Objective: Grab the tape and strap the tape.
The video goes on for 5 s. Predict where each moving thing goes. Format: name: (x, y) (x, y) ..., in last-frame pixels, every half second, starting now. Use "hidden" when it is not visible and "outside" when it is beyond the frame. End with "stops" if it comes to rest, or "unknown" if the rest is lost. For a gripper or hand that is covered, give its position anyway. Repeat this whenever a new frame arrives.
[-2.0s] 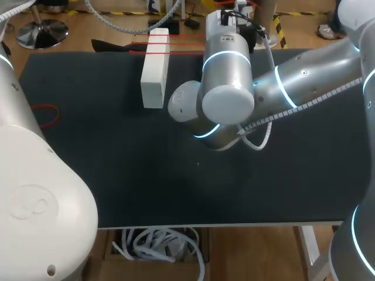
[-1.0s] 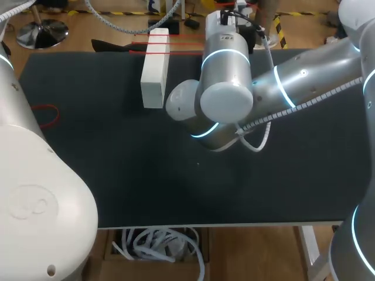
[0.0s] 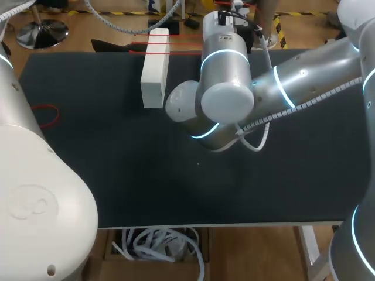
red cable tie: (236, 4) (235, 4) (233, 3) (231, 2) (229, 1) (229, 1) hidden hidden hidden hidden (258, 4)
robot's right gripper: (236, 4) (233, 4) (231, 4) (228, 6) (227, 5) (225, 6) (223, 4) (224, 5) (229, 7) (244, 10) (277, 13)

